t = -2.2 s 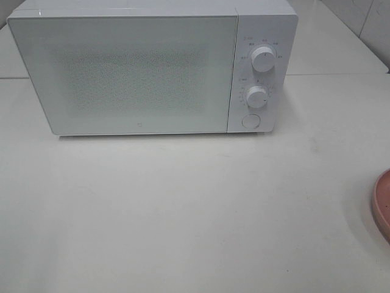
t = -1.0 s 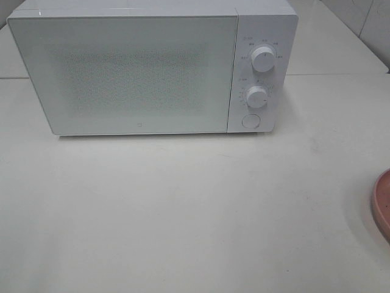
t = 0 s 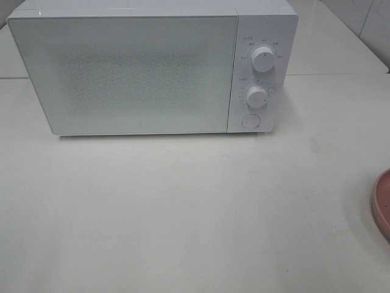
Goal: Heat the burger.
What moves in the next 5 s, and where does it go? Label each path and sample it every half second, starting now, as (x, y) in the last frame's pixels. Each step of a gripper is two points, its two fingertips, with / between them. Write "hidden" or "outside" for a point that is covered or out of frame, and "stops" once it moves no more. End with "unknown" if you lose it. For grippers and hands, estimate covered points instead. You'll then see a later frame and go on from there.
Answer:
black robot gripper: outside outside (375, 66)/(388, 68) (367, 69)/(380, 71) (337, 89)/(347, 89) (307, 111)/(314, 111) (290, 124)/(296, 124) (286, 126)/(291, 127) (287, 130)/(291, 134) (286, 138)/(287, 143) (277, 133)/(278, 138)

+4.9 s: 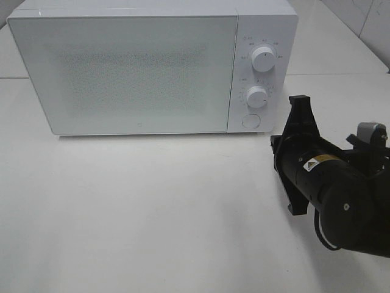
white microwave door: (130, 76) (130, 76) (130, 76) (130, 76) (130, 76) (130, 76) (130, 76) (129, 85) (103, 115) (67, 138) (51, 146)
black robot gripper: (280, 136)/(282, 140) (264, 125)/(266, 129) (253, 124)/(253, 128) (251, 122)/(252, 126) (251, 121)/(252, 125) (251, 121)/(252, 125) (249, 120)/(250, 124) (249, 120)/(249, 123) (249, 120)/(249, 123) (250, 119)/(251, 123) (250, 117)/(252, 121)

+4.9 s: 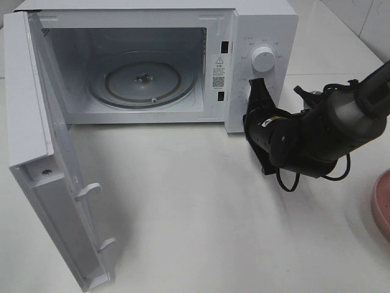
black robot gripper: (250, 117)/(251, 121) (251, 117)/(253, 121) (267, 134)/(279, 136) (307, 173)/(333, 167) (336, 196)/(373, 186) (360, 211)/(388, 199) (352, 222)/(389, 209) (345, 231)/(388, 216) (345, 237)/(386, 220) (369, 231)/(379, 225) (375, 231)/(381, 226)

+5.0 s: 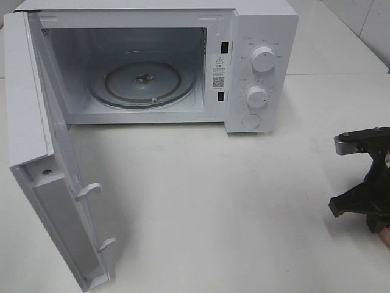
pink plate: (386, 212) (389, 212) hidden hidden (388, 186) (383, 171) (357, 178) (332, 184) (308, 191) (280, 193) (244, 184)
burger: hidden hidden hidden hidden hidden (388, 156) (363, 161) (338, 166) (306, 171) (269, 170) (232, 158)
black robot gripper: (375, 231)/(381, 226) (383, 230)/(388, 225) (386, 226)/(389, 221) (385, 221)/(389, 217) (384, 217)/(389, 211) (377, 215)/(381, 209) (358, 227)/(362, 219) (340, 238)/(343, 230) (321, 247)/(324, 238) (299, 247)/(302, 238) (271, 235)/(274, 225)

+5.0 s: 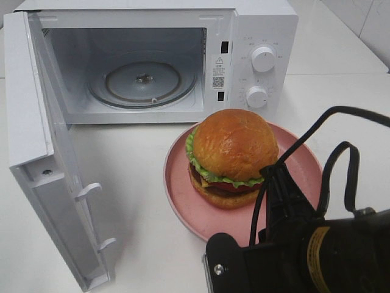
pink plate: (244, 184) (229, 167) (233, 170) (219, 161) (201, 148) (186, 136) (171, 123) (160, 112) (151, 102) (145, 89) (138, 79)
burger: (232, 158) (214, 145) (219, 148) (207, 139) (191, 126) (175, 117) (161, 103) (152, 92) (143, 82) (139, 68) (133, 58)
black robot gripper: (271, 235)/(274, 225) (261, 214)/(264, 204) (271, 209)/(274, 200) (261, 194)/(263, 185) (246, 180)/(248, 171) (225, 166)/(227, 158) (202, 149)/(205, 141) (186, 136)/(188, 128) (171, 123)/(173, 116) (159, 109)/(161, 102) (148, 97)/(151, 90)

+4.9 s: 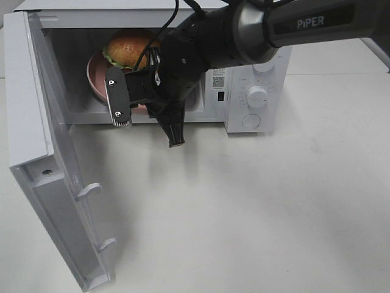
pink plate: (139, 81) (136, 70) (139, 72) (141, 75) (143, 76) stops
burger: (134, 59) (130, 51) (133, 55) (135, 58) (137, 61) stops
black robot gripper: (150, 100)/(152, 92) (143, 89)/(145, 82) (143, 93)/(146, 82) (144, 96)/(148, 81) (148, 101)/(151, 79) (161, 111)/(163, 74) (175, 121)/(175, 68) (190, 131)/(190, 63) (216, 145)/(217, 70) (256, 157)/(283, 92) (343, 184)/(384, 110)

